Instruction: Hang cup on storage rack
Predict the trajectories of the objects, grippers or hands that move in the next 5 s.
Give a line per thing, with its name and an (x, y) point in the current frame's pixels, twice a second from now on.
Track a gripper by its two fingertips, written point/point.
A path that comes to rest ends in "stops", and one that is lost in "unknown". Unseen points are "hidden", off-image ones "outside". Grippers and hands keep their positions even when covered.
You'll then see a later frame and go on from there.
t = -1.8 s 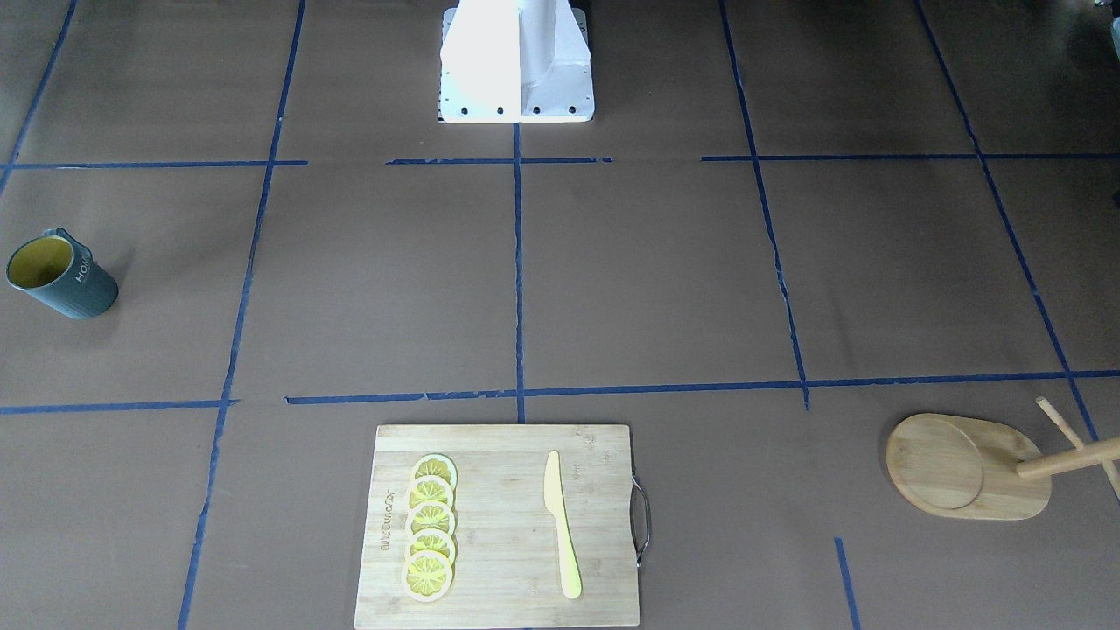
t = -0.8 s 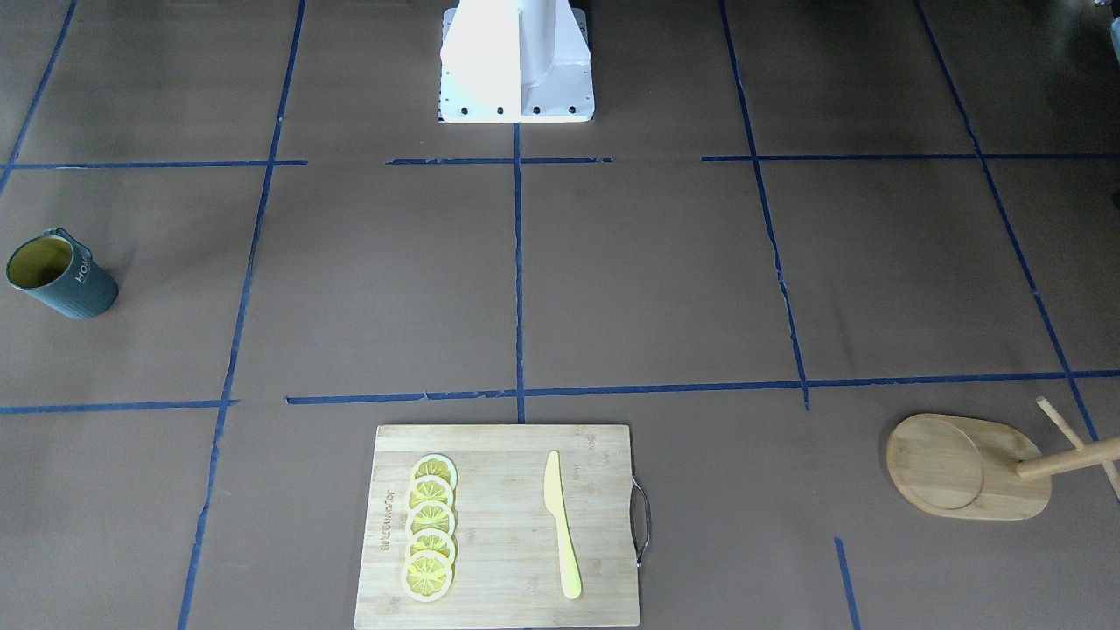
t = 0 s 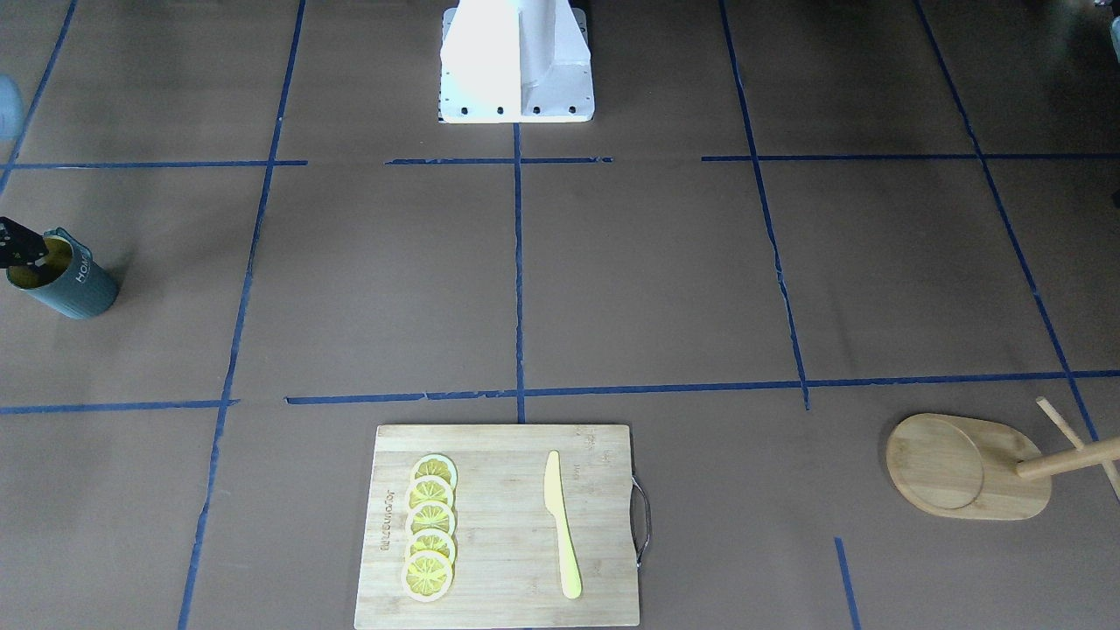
blue mug with yellow interior: (65, 275) (65, 275) (77, 277) (116, 283) (155, 289) (245, 282) (379, 263) (473, 255) (518, 253) stops
robot's right gripper: (42, 270)/outside (65, 268)/(2, 299) (55, 280)/(30, 292) (52, 288)/(49, 289) (97, 294)/(94, 294) (228, 279)/(226, 278) (355, 254)/(352, 253) (469, 241)/(466, 240) (500, 236)/(498, 235) (503, 243)/(482, 232) (497, 253)/(437, 231)

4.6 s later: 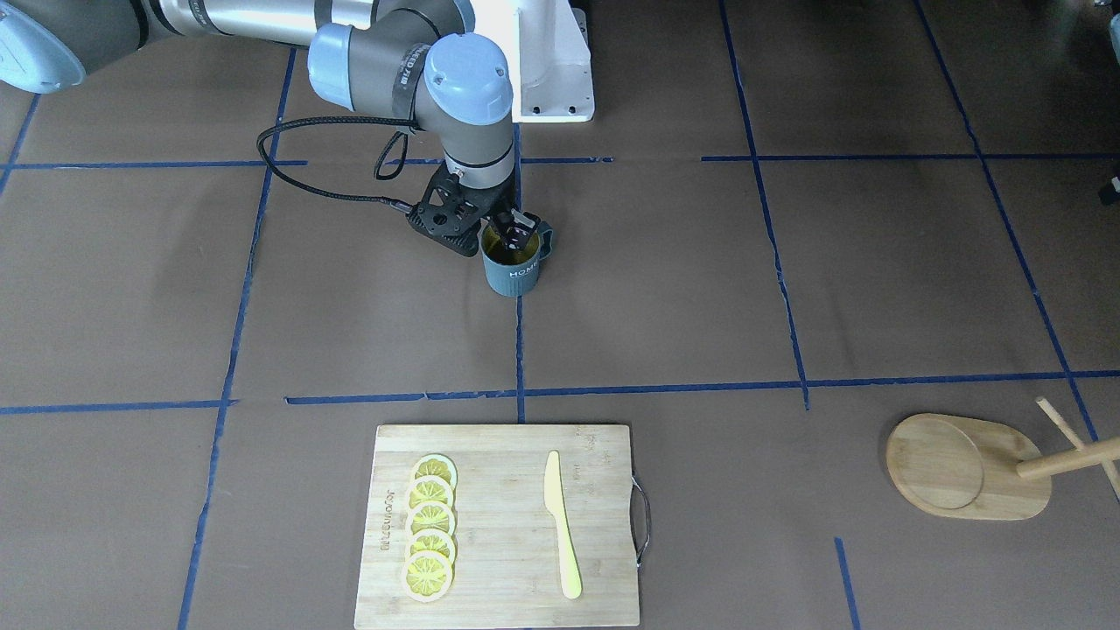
robot's left gripper: outside/(1103, 200) outside/(1105, 203) outside/(1108, 216) outside/(1073, 230) (1001, 284)/(940, 247) (855, 287)/(804, 239) (718, 286)/(673, 238) (625, 267)/(585, 222) (585, 259)/(548, 217) (563, 264)/(527, 222) (548, 268)/(516, 232)
robot's right gripper: (507, 245)/(477, 229) (478, 256)/(415, 237) (305, 292)/(228, 289) (45, 310)/outside outside outside stops

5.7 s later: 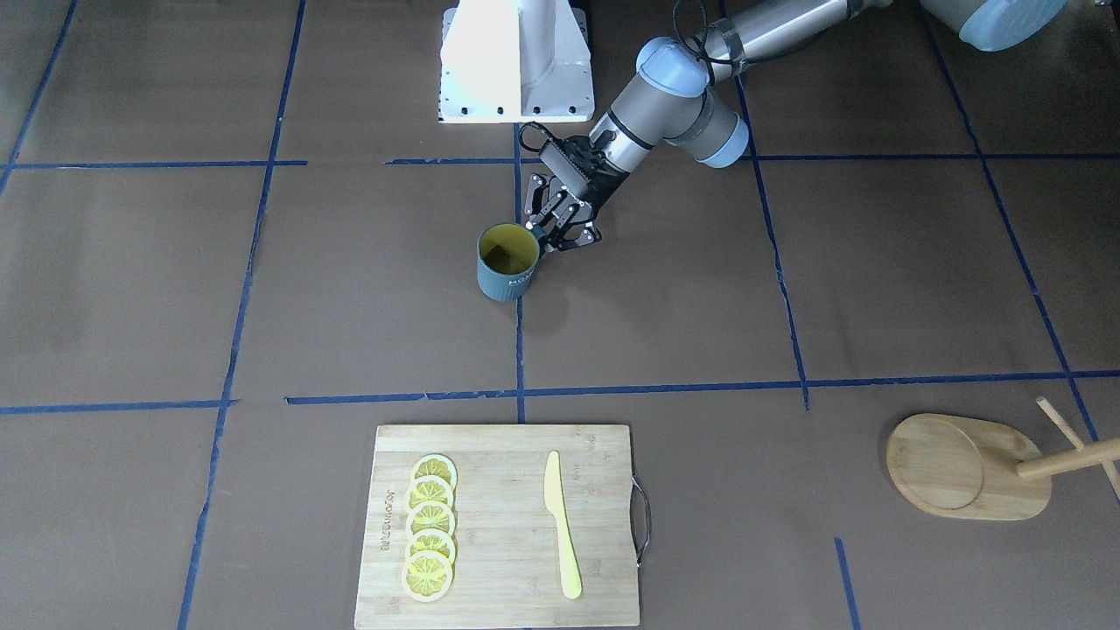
blue mug with yellow interior: (509, 261) (562, 296) (614, 330) (692, 358) (797, 377) (896, 394) (980, 400) (1062, 406) (1074, 416) (1086, 425) (1096, 436)
robot's left gripper: (530, 257)/(522, 248) (539, 258)/(529, 248) (592, 297)/(581, 291) (688, 333)/(681, 333) (792, 356)/(795, 362) (860, 347)/(869, 352) (988, 356)/(1007, 362) (1047, 358)/(1069, 364) (1077, 379)/(1100, 384) (1090, 393)/(1114, 398) (1097, 383)/(1118, 388)

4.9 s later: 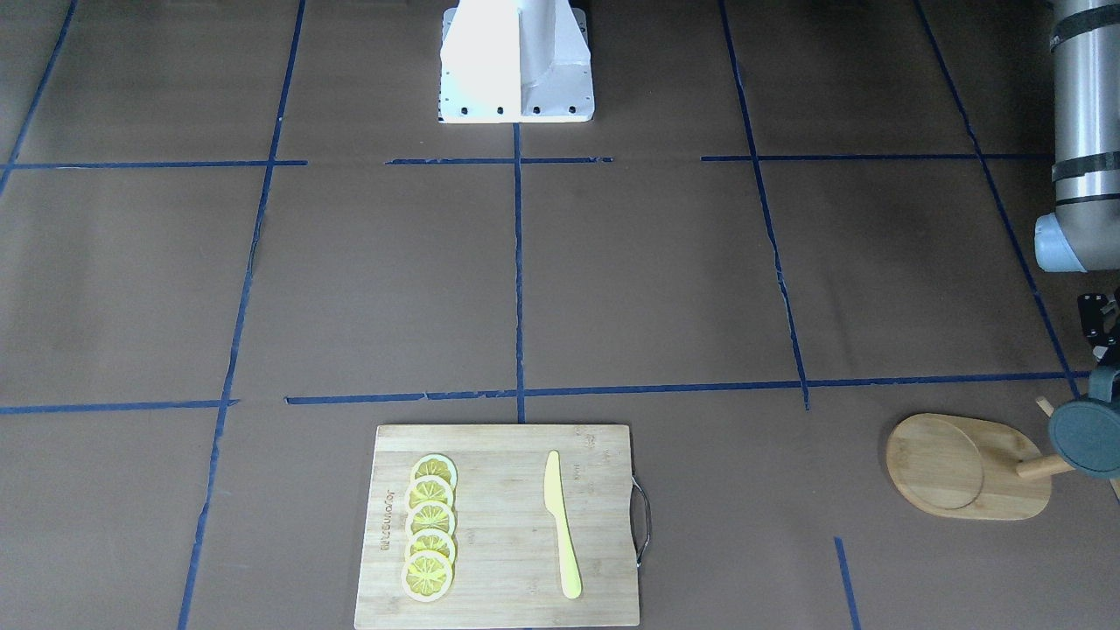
blue mug with yellow interior: (1095, 432) (1097, 447) (1098, 461) stops
robot's left gripper: (1096, 387)/(1118, 392) (1094, 379)/outside (1064, 362)/outside (1033, 330)/(1118, 345) (1053, 300)/(1091, 293) (1091, 308)/(1087, 283) outside/(1110, 310) outside outside outside outside

